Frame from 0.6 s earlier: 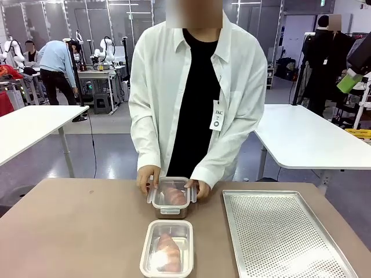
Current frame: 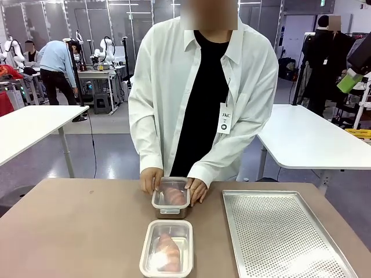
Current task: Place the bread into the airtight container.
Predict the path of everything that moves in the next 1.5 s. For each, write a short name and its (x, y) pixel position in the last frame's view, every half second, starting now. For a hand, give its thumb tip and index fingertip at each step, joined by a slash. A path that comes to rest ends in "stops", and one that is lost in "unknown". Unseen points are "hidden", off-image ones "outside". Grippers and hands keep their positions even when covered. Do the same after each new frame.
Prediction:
hand on the left: (157, 189)/(151, 194) (170, 215)/(165, 218) (170, 203)/(164, 207) (154, 180)/(149, 186)
hand on the right: (186, 188)/(190, 200) (170, 180)/(169, 186) (171, 174)/(172, 181) (199, 165)/(203, 172)

